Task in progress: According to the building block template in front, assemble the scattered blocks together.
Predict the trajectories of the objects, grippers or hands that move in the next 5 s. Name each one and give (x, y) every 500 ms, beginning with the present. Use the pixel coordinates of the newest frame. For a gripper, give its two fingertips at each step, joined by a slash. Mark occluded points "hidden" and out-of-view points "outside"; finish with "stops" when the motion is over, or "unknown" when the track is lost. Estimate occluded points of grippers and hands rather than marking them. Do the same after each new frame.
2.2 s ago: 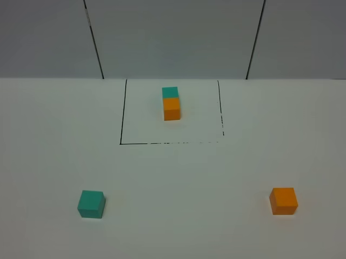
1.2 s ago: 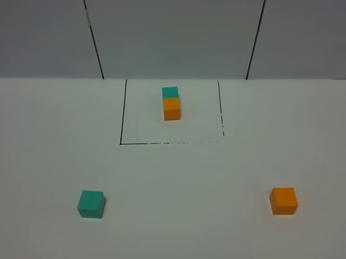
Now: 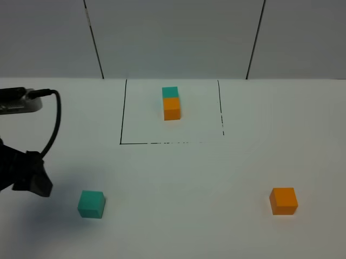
teal cube: (91, 205) (91, 205) (91, 205) (91, 205) (91, 205) (91, 205) (91, 205) (88, 203) (85, 200) hidden (150, 171)
left gripper: (47, 195)/(0, 196) (80, 201)/(30, 201) (96, 207)/(48, 206) (111, 210)/(67, 208) (112, 216)/(70, 214) (111, 216)/(72, 214) (107, 218)/(75, 216) (100, 217)/(76, 214) (103, 204)/(85, 197) (122, 190)/(116, 174) (140, 197)/(146, 173)

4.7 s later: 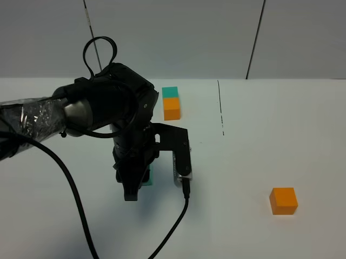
teal cube: (143, 173) (156, 171) (169, 168) (176, 169) stops
left gripper: (131, 200)/(138, 176) (147, 195)/(152, 171) (163, 190)/(166, 167) (171, 188)/(174, 166) (171, 190)/(174, 168) (171, 191)/(174, 169) (173, 187)/(176, 160) (177, 182)/(178, 151) (183, 168)/(180, 138) (183, 131)/(173, 108) (100, 57)/(83, 49)

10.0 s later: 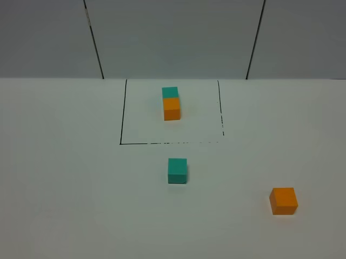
orange cube: (283, 201) (283, 201) (283, 201) (283, 201) (283, 201) (283, 201) (283, 201) (283, 201) (283, 201) (272, 192) (254, 176)
right gripper: outside outside outside (272, 198)/(329, 194) (261, 201)/(315, 196) (257, 207)/(309, 202) (255, 210)/(306, 204) (256, 212)/(305, 207) (258, 211)/(303, 207) (256, 203)/(285, 196) (244, 191)/(262, 177)

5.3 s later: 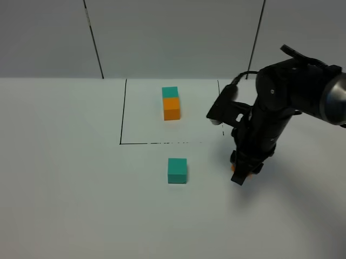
orange cube: (243, 166) (221, 167) (204, 170) (199, 171) stops
right gripper: (237, 183)/(248, 165) (221, 187)/(224, 165) (207, 189)/(205, 167) (201, 190)/(200, 168) (200, 193)/(200, 170) (200, 193)/(199, 170) (195, 194)/(196, 166) (185, 194)/(192, 159) (175, 181)/(194, 148) (177, 150)/(218, 131) (203, 121)/(255, 121)

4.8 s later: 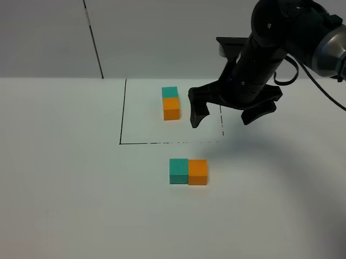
orange cube: (198, 172) (198, 172) (198, 172) (198, 172) (198, 172) (198, 172) (198, 172) (198, 172) (198, 175) (196, 175) (195, 185)
right gripper: (194, 127)/(245, 124) (216, 113)/(267, 117) (229, 143)/(229, 113) (209, 173)/(220, 143) (192, 187)/(200, 154) (189, 196)/(195, 161) (190, 200)/(194, 163) (184, 201)/(189, 165) (185, 198)/(188, 172) (179, 195)/(188, 170) (175, 187)/(198, 169)

